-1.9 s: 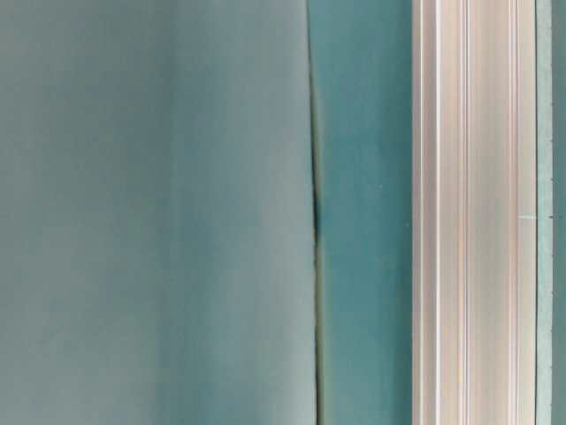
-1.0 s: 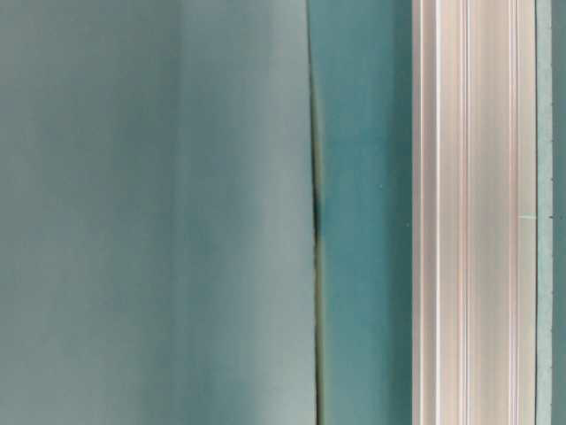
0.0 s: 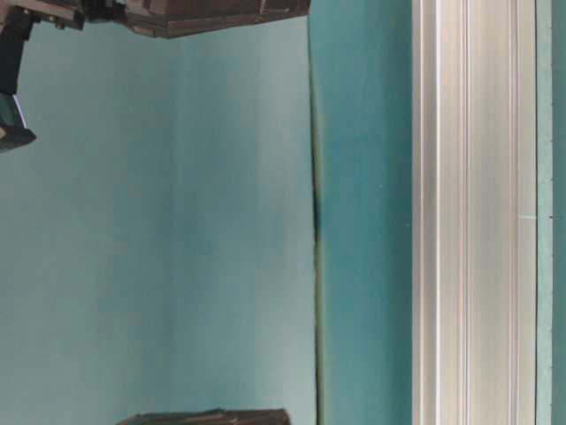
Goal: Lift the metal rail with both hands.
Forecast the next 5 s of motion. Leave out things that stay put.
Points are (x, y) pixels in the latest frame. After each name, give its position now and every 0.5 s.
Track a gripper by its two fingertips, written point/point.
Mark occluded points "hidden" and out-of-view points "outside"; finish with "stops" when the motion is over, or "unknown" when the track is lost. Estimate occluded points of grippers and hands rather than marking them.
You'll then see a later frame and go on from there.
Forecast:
silver metal rail: (474, 215) (474, 215) (474, 215) (474, 215) (474, 215) (474, 215) (474, 215) (474, 215) (474, 215) (462, 214) (407, 209)
left gripper: (287, 420)/(284, 414) (313, 422)/(308, 418) (347, 423)/(336, 418) (389, 423)/(367, 415) (430, 423)/(397, 411) (485, 423)/(440, 409) (518, 423)/(472, 405) (525, 423)/(481, 407) (520, 423)/(493, 418) (508, 423)/(483, 418) (448, 423)/(428, 412)
right gripper: (310, 4)/(306, 10) (318, 3)/(315, 7) (347, 1)/(334, 10) (390, 1)/(361, 16) (433, 0)/(387, 22) (483, 0)/(435, 15) (517, 0)/(470, 17) (524, 0)/(480, 15) (520, 0)/(493, 9) (509, 0)/(483, 8) (456, 0)/(432, 3)

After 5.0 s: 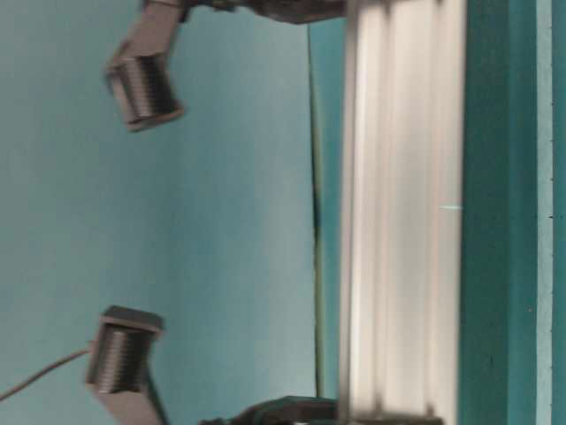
silver metal rail: (402, 209) (282, 212) (164, 215) (38, 214) hidden hidden hidden hidden hidden (177, 212) (266, 217)
left gripper: (443, 423)/(424, 412) outside outside outside outside outside outside outside outside (221, 423)/(216, 406) (304, 423)/(293, 410)
right gripper: (451, 0)/(428, 3) outside outside outside outside outside outside outside outside (210, 0)/(205, 11) (308, 0)/(295, 16)

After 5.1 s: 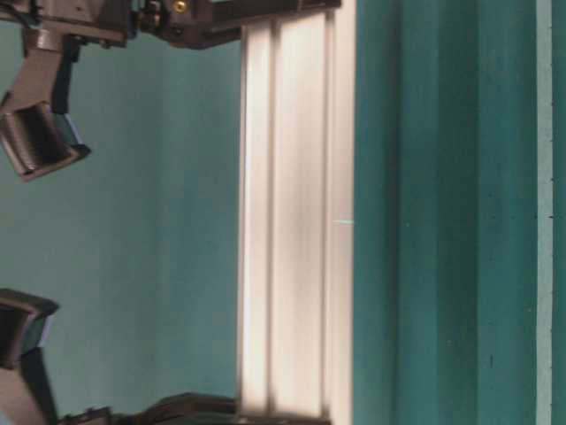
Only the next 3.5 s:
silver metal rail: (296, 219) (381, 224) (428, 219) (470, 218) stops
left gripper: (332, 423)/(318, 411) (428, 423)/(405, 409) (473, 419)/(450, 403) (513, 423)/(486, 406) (516, 423)/(489, 406) (518, 423)/(491, 404) (521, 423)/(485, 402) (524, 423)/(477, 399)
right gripper: (341, 0)/(325, 18) (415, 11)/(396, 30) (469, 5)/(445, 22) (519, 0)/(491, 19) (522, 0)/(493, 16) (522, 0)/(493, 15) (522, 0)/(486, 19) (522, 0)/(477, 23)

